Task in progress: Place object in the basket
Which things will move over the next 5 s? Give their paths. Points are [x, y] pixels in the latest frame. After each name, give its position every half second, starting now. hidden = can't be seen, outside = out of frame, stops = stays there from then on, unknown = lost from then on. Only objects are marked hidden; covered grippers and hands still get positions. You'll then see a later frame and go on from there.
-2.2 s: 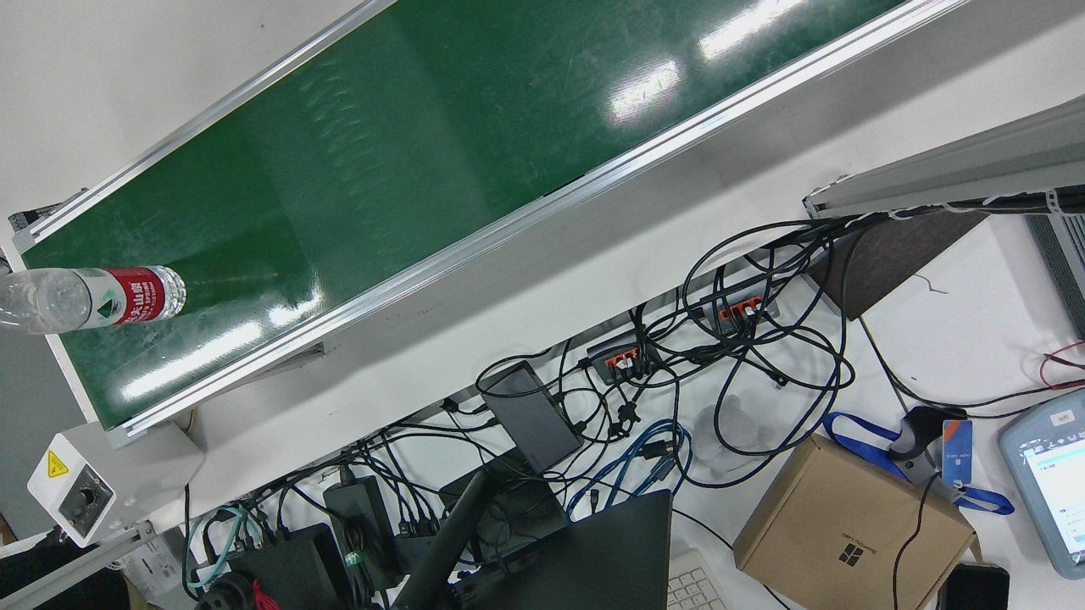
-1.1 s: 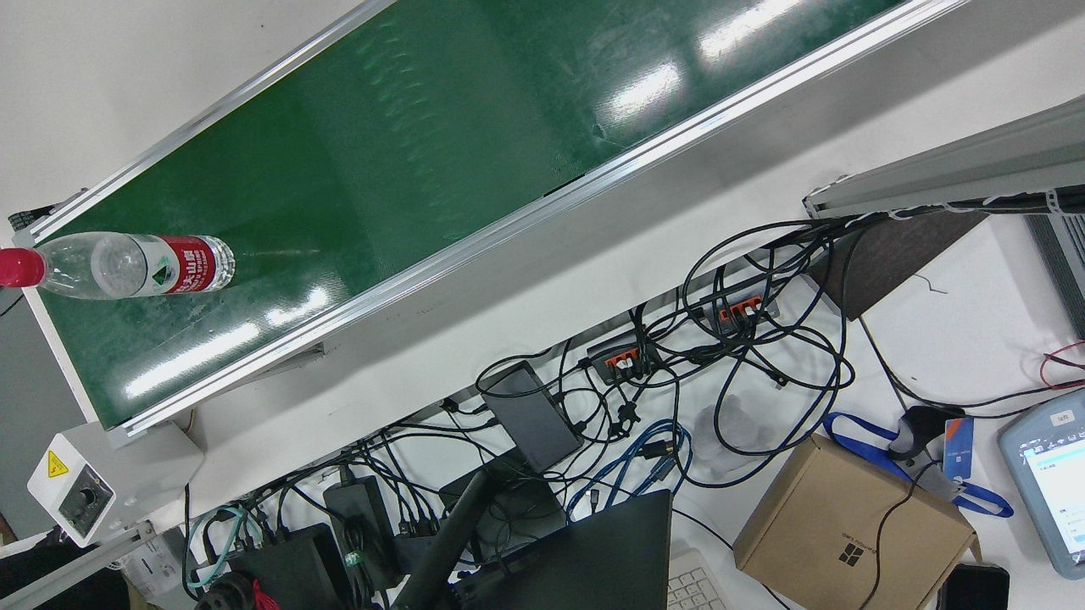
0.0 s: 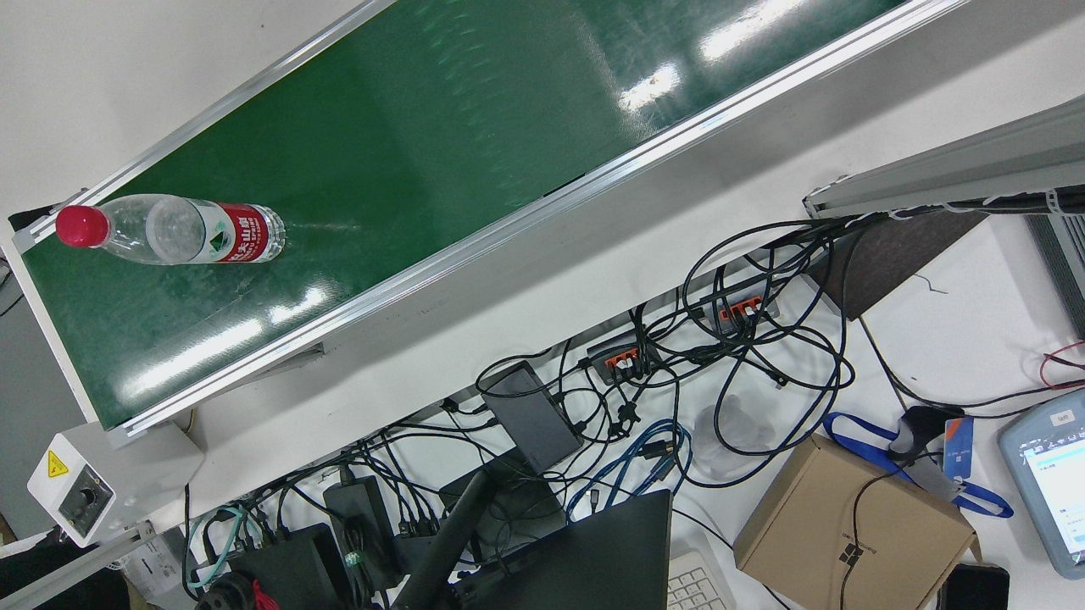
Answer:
clear water bottle with red cap and label: [175, 230] [201, 214] [228, 198] [255, 181] [284, 164] [315, 145] [346, 126] [378, 105] [410, 84] [446, 63] [482, 47]

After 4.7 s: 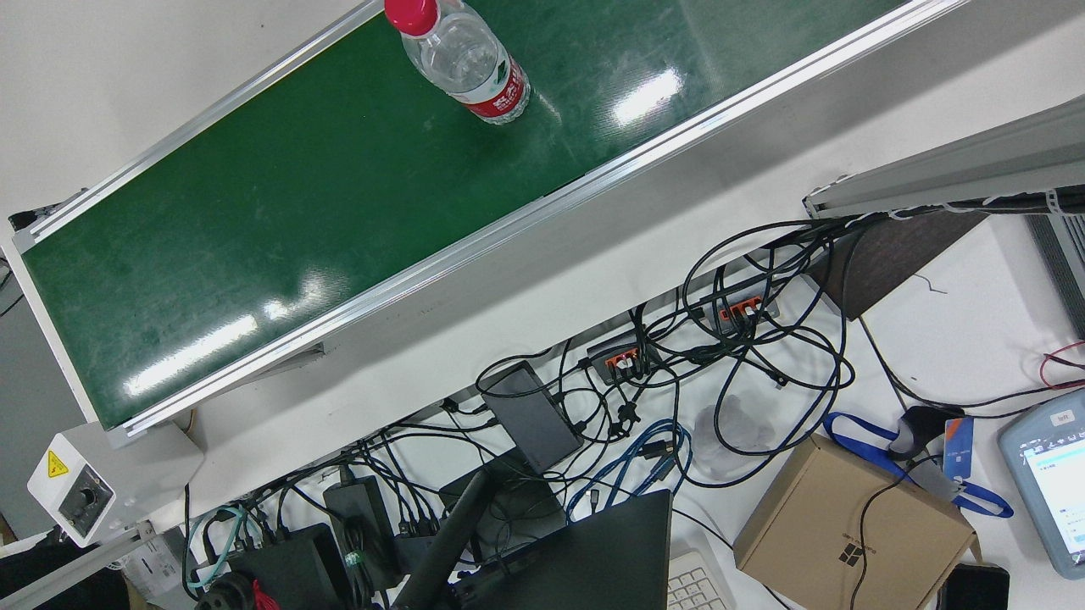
clear water bottle with red cap and label: [461, 54] [499, 42] [536, 29] [574, 17] [610, 12] [646, 7] hidden hidden hidden hidden hidden

